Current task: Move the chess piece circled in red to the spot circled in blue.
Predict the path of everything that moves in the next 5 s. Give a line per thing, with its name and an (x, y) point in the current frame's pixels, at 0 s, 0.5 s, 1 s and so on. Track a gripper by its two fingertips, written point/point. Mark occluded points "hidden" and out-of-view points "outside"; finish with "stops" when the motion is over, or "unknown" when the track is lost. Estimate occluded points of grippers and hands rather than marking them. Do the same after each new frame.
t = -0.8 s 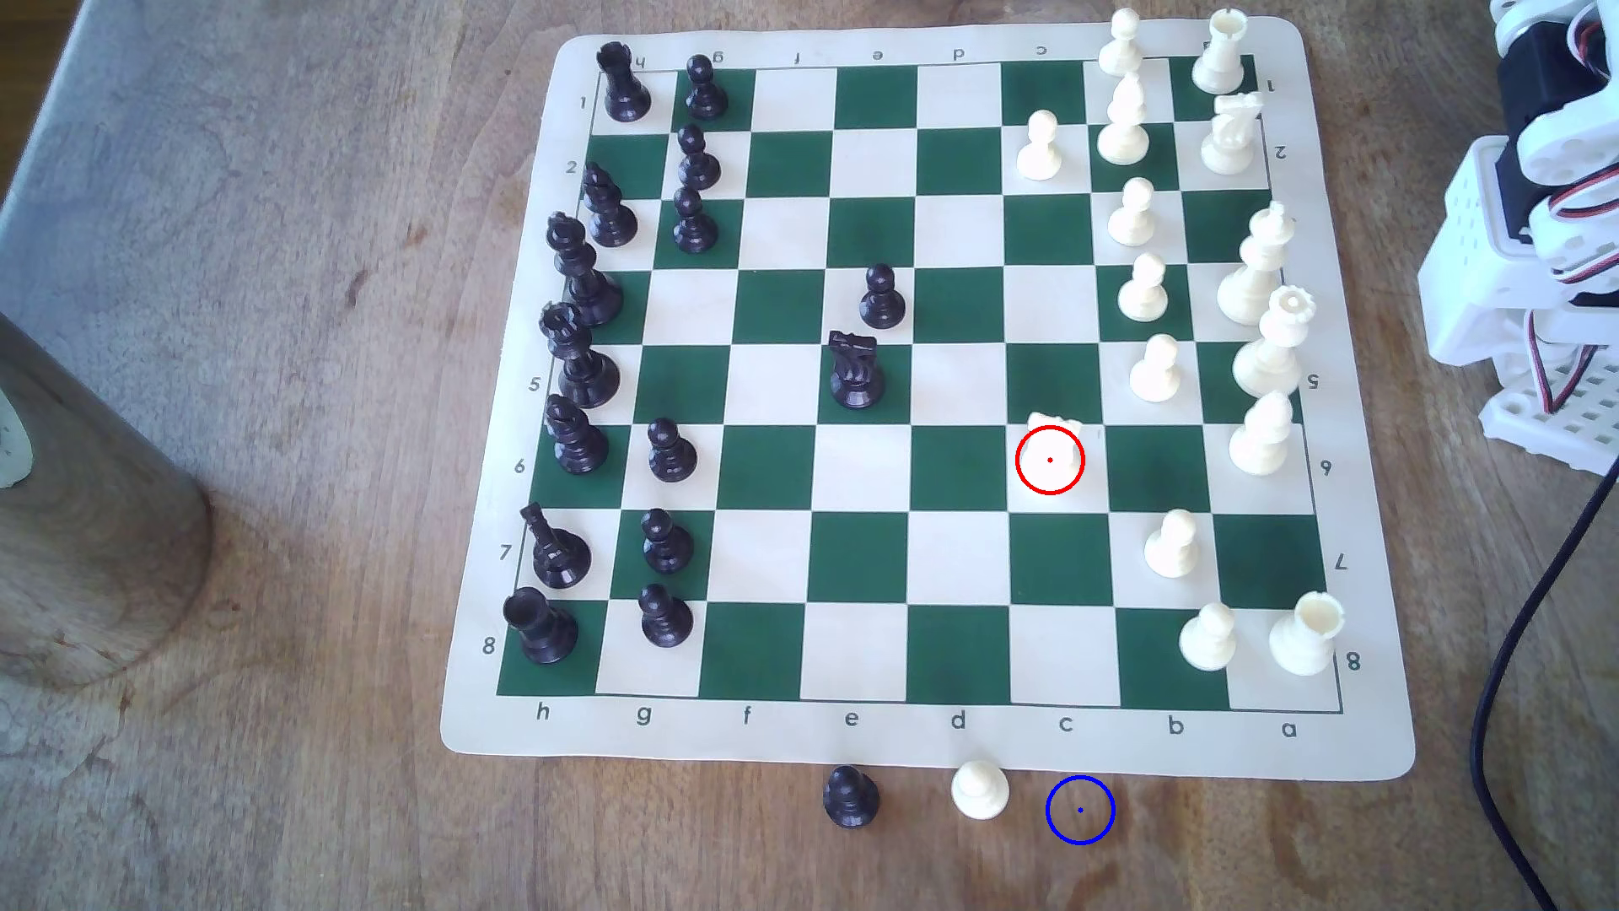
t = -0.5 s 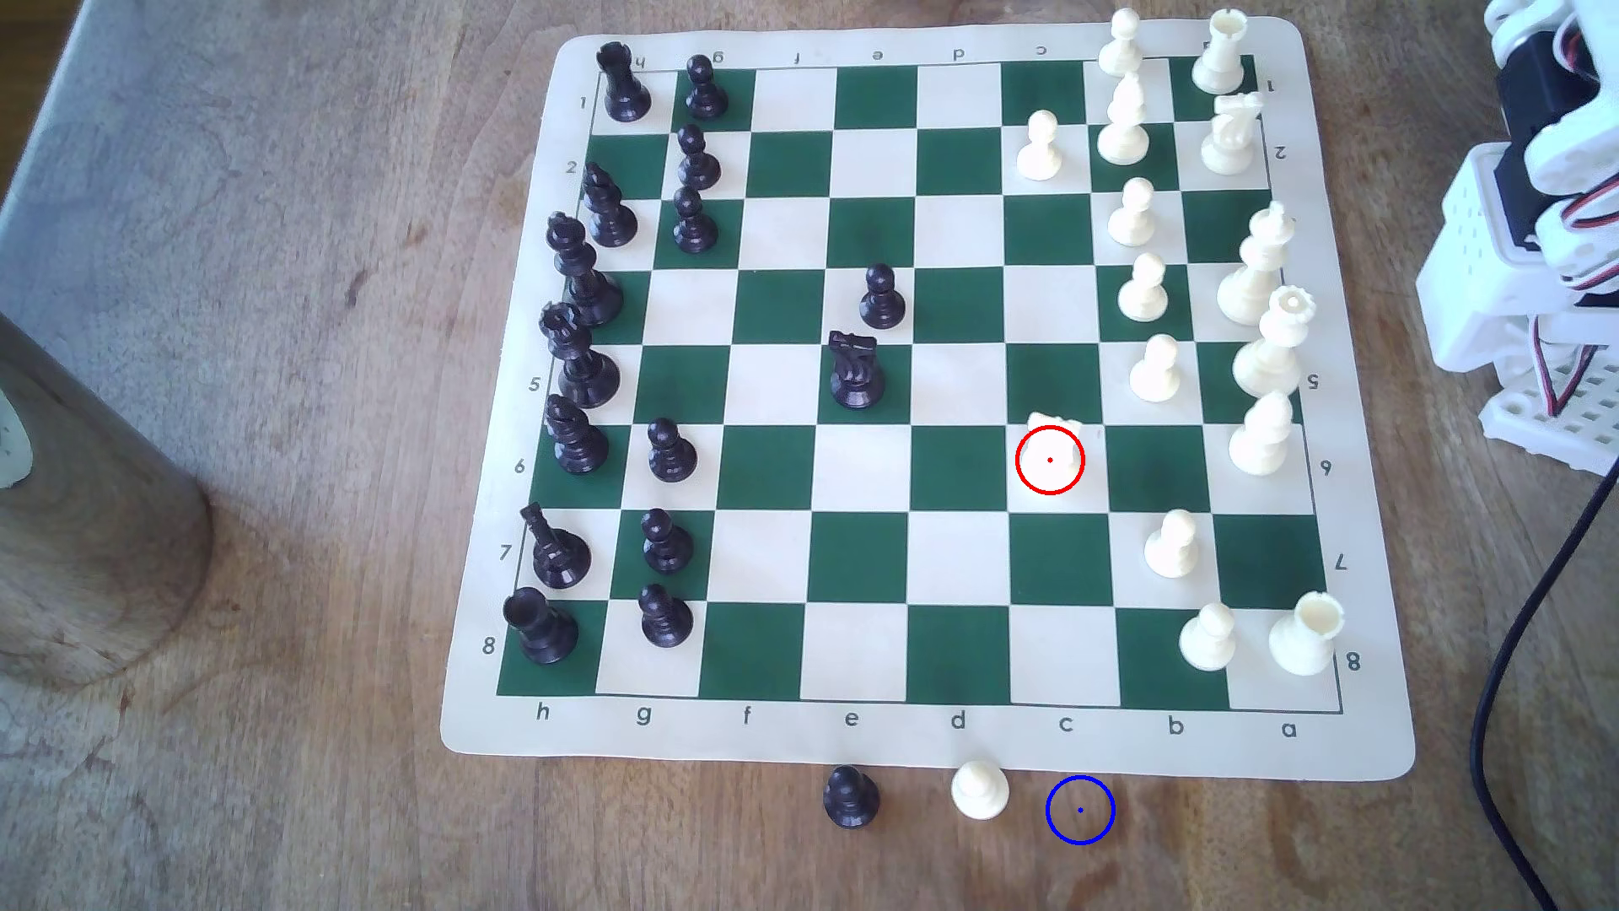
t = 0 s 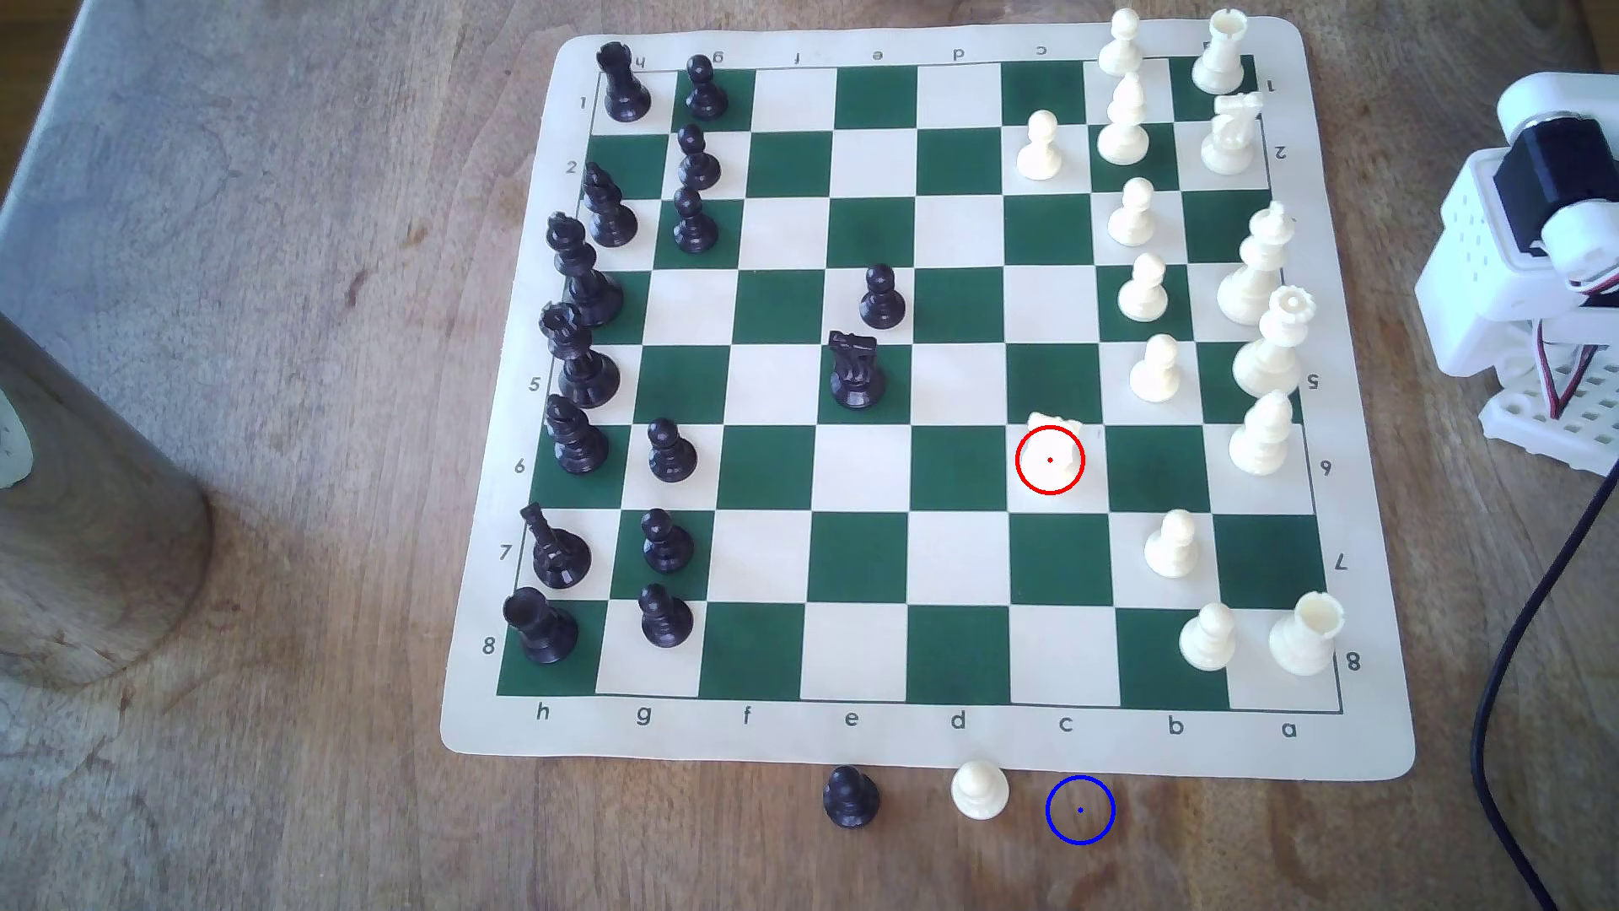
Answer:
white knight chess piece: (1052, 450) (1052, 450) (1052, 450) (1052, 450) (1052, 450) (1052, 450) (1052, 450) (1082, 579) (1095, 714) (1097, 808) (1111, 818)
gripper: outside (1208, 38)/(1208, 37) (1136, 277)/(1136, 275) (1055, 379)/(1058, 351) (1028, 442)/(1031, 400) (1032, 481)/(1035, 444) (1036, 492)/(1037, 485) (1093, 546)/(1092, 538) (1133, 764)/(1130, 756) (1129, 847)/(1126, 838) (1152, 873)/(1149, 864)

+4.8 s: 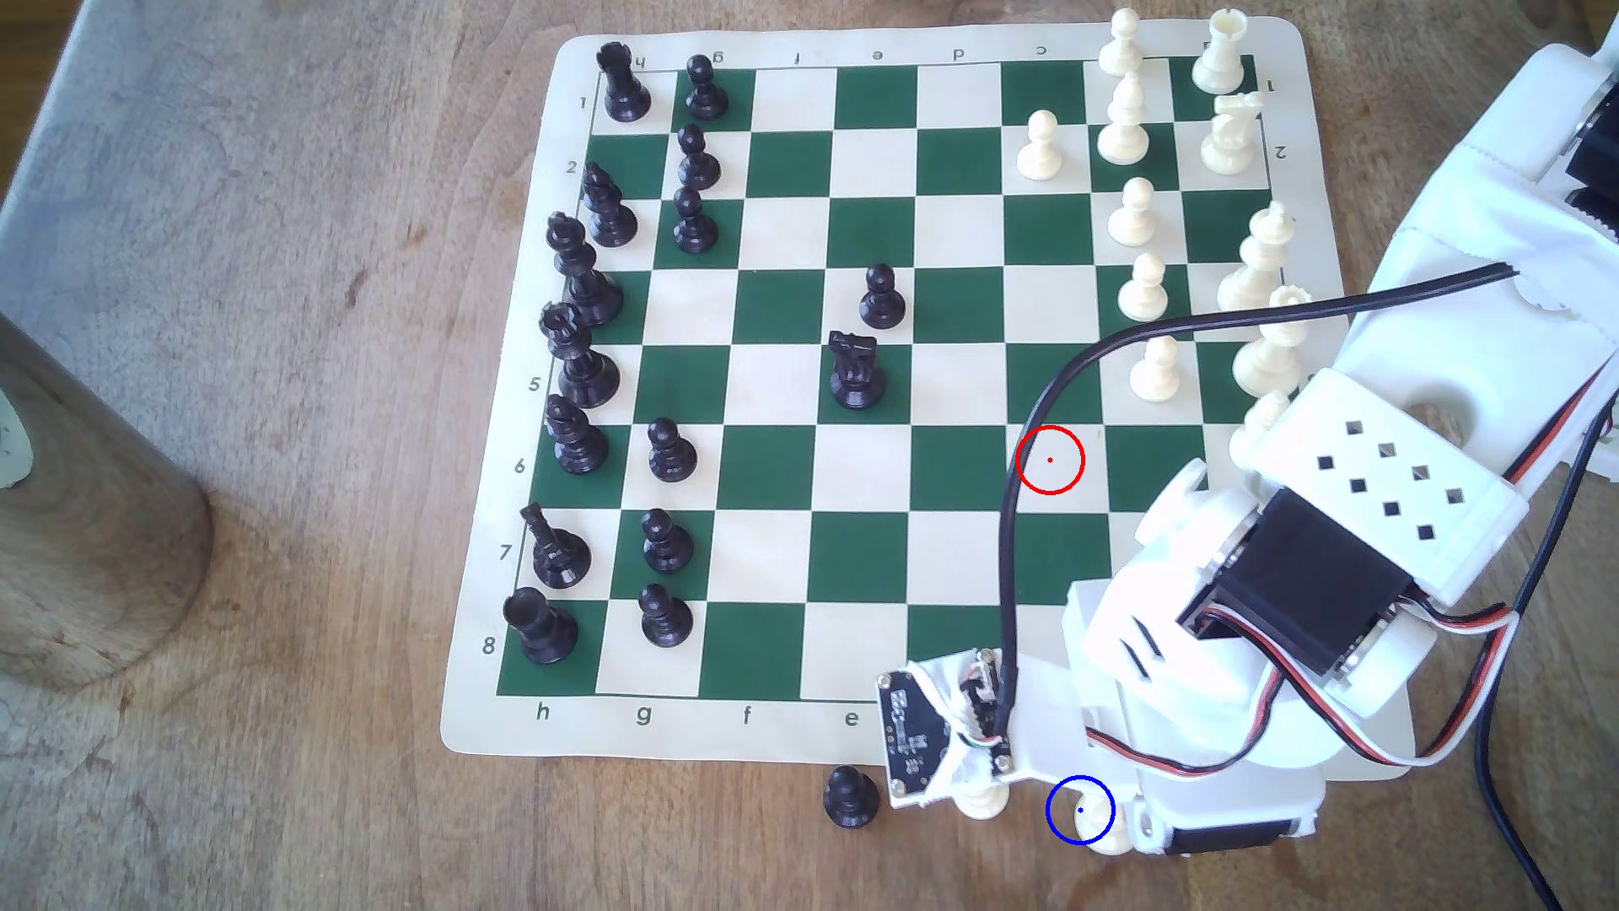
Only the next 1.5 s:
gripper: (1142, 864)/(1138, 855) (1151, 872)/(1131, 829) (1171, 718)/(1121, 609) (1220, 479)/(1180, 382)

